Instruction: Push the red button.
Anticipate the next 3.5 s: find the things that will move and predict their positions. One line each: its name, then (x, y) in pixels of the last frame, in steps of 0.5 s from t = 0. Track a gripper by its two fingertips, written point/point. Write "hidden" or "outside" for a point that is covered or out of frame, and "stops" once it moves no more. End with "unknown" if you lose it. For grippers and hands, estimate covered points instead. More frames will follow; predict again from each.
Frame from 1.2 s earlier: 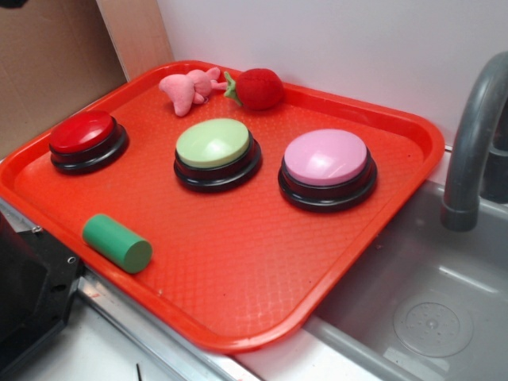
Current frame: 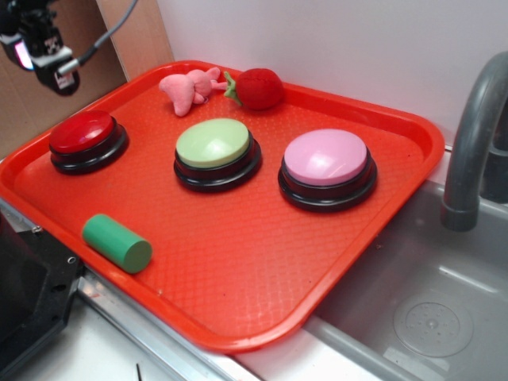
robot's right gripper: (40, 66)/(71, 85) (59, 106)/(81, 125) (72, 118)/(92, 141) (78, 116)/(98, 139) (71, 113)/(91, 133) (69, 106)/(90, 127) (67, 85)/(89, 105) (65, 68)/(88, 89)

